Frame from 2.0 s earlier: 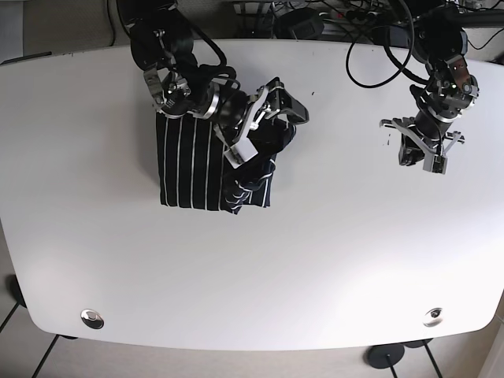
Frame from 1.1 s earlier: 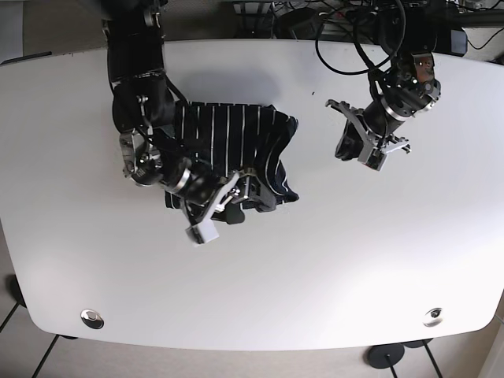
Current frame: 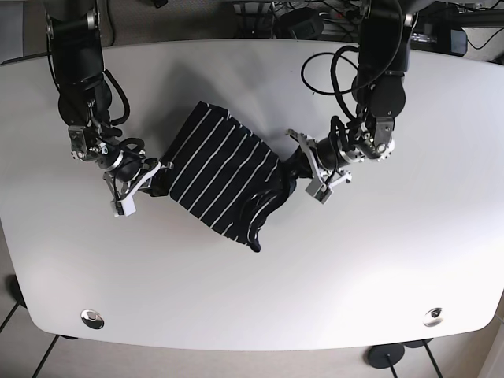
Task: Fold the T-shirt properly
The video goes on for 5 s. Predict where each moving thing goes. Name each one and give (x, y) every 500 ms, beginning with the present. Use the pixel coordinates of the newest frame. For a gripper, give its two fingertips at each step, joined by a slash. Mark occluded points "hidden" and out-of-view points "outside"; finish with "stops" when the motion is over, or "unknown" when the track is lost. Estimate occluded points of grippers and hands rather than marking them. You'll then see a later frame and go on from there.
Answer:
navy striped T-shirt: (226, 175) (247, 182) (260, 177) (335, 172) (457, 160) (478, 146) (485, 142) stops
camouflage T-shirt: hidden hidden hidden hidden hidden hidden hidden hidden (240, 250) (247, 226) (252, 211)
robot's left gripper: (294, 180)/(292, 178) (300, 246)/(297, 244) (289, 230)/(262, 220) (323, 196)/(299, 187) outside/(491, 143) (484, 191)/(462, 177) (338, 169)/(317, 151) (311, 114)/(288, 106) (315, 50)/(292, 43) (350, 109)/(325, 104) (373, 154)/(338, 149)
robot's right gripper: (164, 194)/(162, 194) (195, 157)/(193, 157) (194, 160)/(191, 161) (192, 162)/(189, 163) (191, 163)/(189, 164) (175, 166)/(173, 166) (145, 148)/(143, 149) (144, 93)/(142, 93) (145, 56)/(142, 57) (136, 121)/(134, 121) (136, 159)/(133, 160)

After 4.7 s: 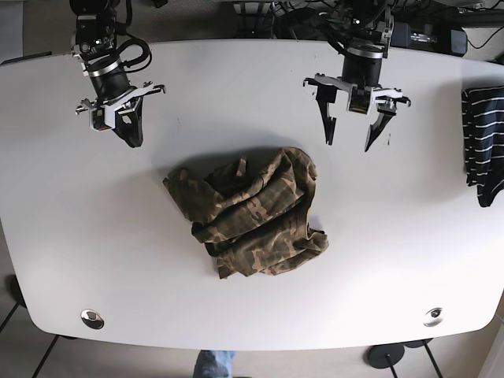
camouflage T-shirt: (252, 211) (252, 211) (252, 211) (252, 211) (253, 210) (234, 176) (221, 153) (221, 153) (221, 153) (218, 152) (226, 252)
robot's left gripper: (364, 138)/(332, 132) (379, 183)/(339, 179) (349, 154)/(309, 142) (380, 162)/(340, 156) (380, 160)/(340, 154) (380, 163)/(342, 158) (403, 165)/(366, 162) (402, 165)/(365, 162) (400, 164)/(363, 161) (399, 164)/(362, 161) (343, 167)/(305, 159)
robot's right gripper: (137, 144)/(134, 144) (134, 181)/(132, 181) (137, 179)/(134, 179) (174, 197)/(148, 202) (197, 192)/(194, 193) (168, 114)/(166, 115) (162, 117)/(133, 125) (237, 203)/(201, 228) (283, 200)/(256, 227) (267, 218)/(265, 220) outside

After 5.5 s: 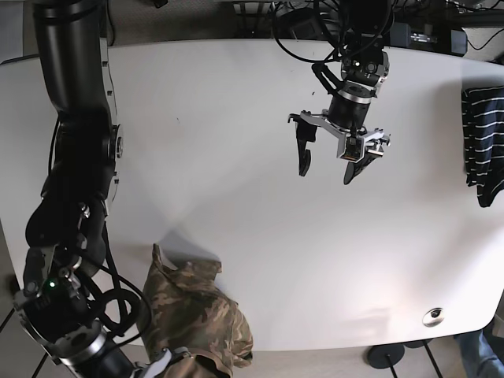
navy striped T-shirt: (484, 142) (488, 181) hidden hidden hidden hidden hidden hidden hidden hidden hidden
camouflage T-shirt: (193, 319) (169, 259) (169, 260) (169, 261) (213, 294) (259, 323) (276, 305) (261, 225) (250, 199) stops
robot's left gripper: (348, 181)/(308, 173) (349, 204)/(309, 196) (262, 206)/(232, 185) (224, 213)/(201, 196) (300, 253)/(299, 253) outside outside (451, 200)/(451, 200) (447, 204)/(417, 197) (423, 264)/(397, 267) (386, 254)/(363, 261)
robot's right gripper: outside outside outside outside outside outside outside (128, 228)/(125, 229) (119, 171)/(117, 171) (124, 178)/(121, 178) (118, 180)/(115, 181)

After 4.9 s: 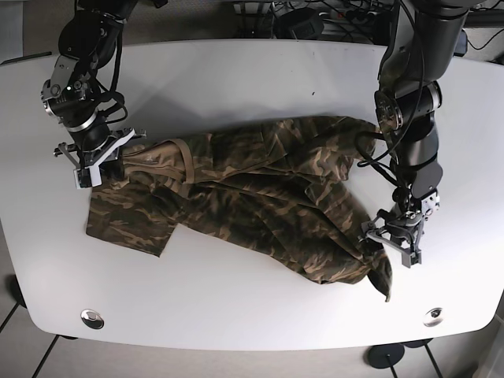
camouflage T-shirt: (248, 198) (257, 201) (269, 163) (280, 138) (274, 133) (274, 132) (275, 132) (279, 135) (287, 144) (295, 153) (297, 152)
robot's left gripper: (396, 254)/(373, 260) (384, 260)/(384, 260) (427, 190)/(426, 190) (459, 147)/(459, 147) (454, 149)/(426, 151) (405, 247)/(379, 247) (381, 224)/(358, 222) (370, 219)/(369, 219) (411, 258)/(410, 258) (442, 252)/(441, 252) (443, 239)/(441, 238)
robot's right gripper: (118, 179)/(115, 180) (100, 196)/(97, 196) (100, 154)/(97, 154) (108, 144)/(105, 144) (116, 132)/(113, 132) (116, 137)/(113, 137) (115, 137)/(113, 138) (115, 139)/(112, 140) (115, 140)/(112, 141) (121, 207)/(118, 208) (118, 149)/(86, 154)

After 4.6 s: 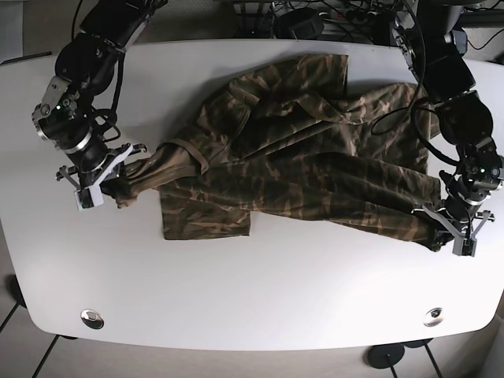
camouflage T-shirt: (296, 154) (297, 151) (298, 149) (296, 146) (296, 148) (262, 241) (243, 327) (252, 251) (256, 198) (264, 172) (272, 161)
robot's left gripper: (441, 249)/(440, 249) (442, 238)/(441, 238) (442, 238)/(441, 238) (442, 238)/(441, 238) (442, 252)/(441, 252) (401, 364)/(399, 363) outside (428, 245)/(427, 245) (428, 151)/(427, 151) (444, 119)/(443, 118) (442, 141)/(420, 137)
robot's right gripper: (124, 194)/(119, 195) (110, 158)/(81, 160) (171, 179)/(142, 182) (194, 151)/(171, 156) (173, 165)/(171, 166) (119, 317)/(117, 318) outside (147, 205)/(145, 206) (148, 117)/(146, 118) (158, 89)/(155, 90) (154, 115)/(118, 129)

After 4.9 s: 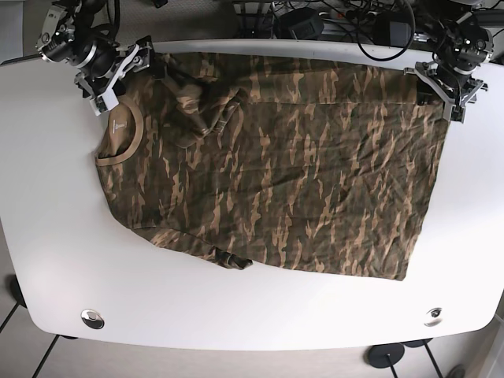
camouflage T-shirt: (272, 161) (272, 161) (272, 161) (272, 161) (272, 161) (275, 156) (272, 153) (260, 331) (256, 269) (257, 225) (260, 193)
robot's left gripper: (445, 118)/(423, 114) (434, 217)/(411, 213) (453, 250)/(426, 257) (430, 244)/(404, 251) (409, 239)/(386, 244) (393, 241)/(392, 241) (419, 264)/(418, 264) outside (430, 318)/(429, 317) (432, 167)/(432, 167) (456, 148)/(438, 143)
robot's right gripper: (158, 83)/(122, 96) (125, 206)/(94, 207) (147, 200)/(123, 199) (139, 195)/(137, 195) (139, 195)/(137, 195) (136, 193)/(134, 193) (116, 213)/(114, 213) outside (90, 283)/(88, 284) (108, 137)/(106, 137) (108, 110)/(106, 110)

